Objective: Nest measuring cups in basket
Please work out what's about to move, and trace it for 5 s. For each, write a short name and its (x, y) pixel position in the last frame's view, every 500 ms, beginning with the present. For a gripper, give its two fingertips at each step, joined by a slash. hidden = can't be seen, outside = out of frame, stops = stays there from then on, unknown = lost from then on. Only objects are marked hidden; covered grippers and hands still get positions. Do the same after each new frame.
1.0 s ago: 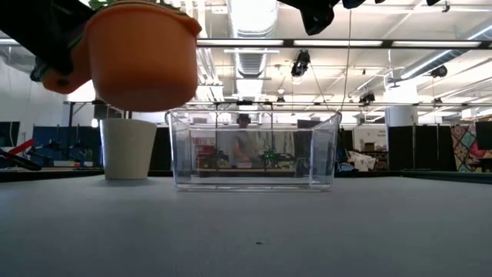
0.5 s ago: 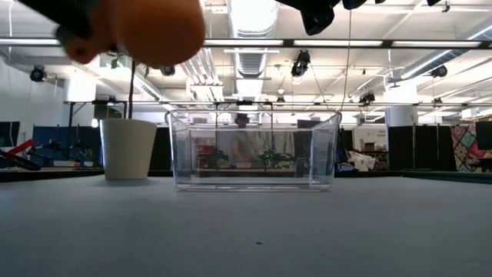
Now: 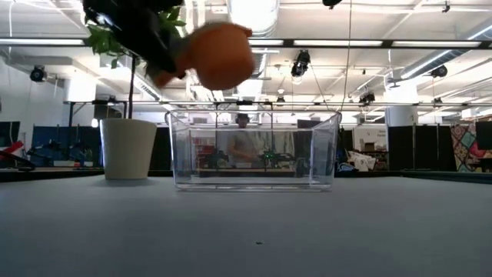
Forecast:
stack of nested measuring cups, orange outermost: (214, 56) (246, 102) (263, 157) stops
robot's left gripper: (180, 77)/(173, 72) (216, 116)/(212, 113) (234, 159)/(231, 158) (224, 138)/(219, 134) (172, 36)/(168, 28) (105, 4)/(105, 4) (92, 27)/(92, 27) (100, 47)/(100, 47) (100, 38)/(100, 38) stops
robot's right gripper: outside outside outside outside outside outside (393, 14)/(393, 14) (390, 36)/(390, 36) (383, 47)/(383, 47) stops

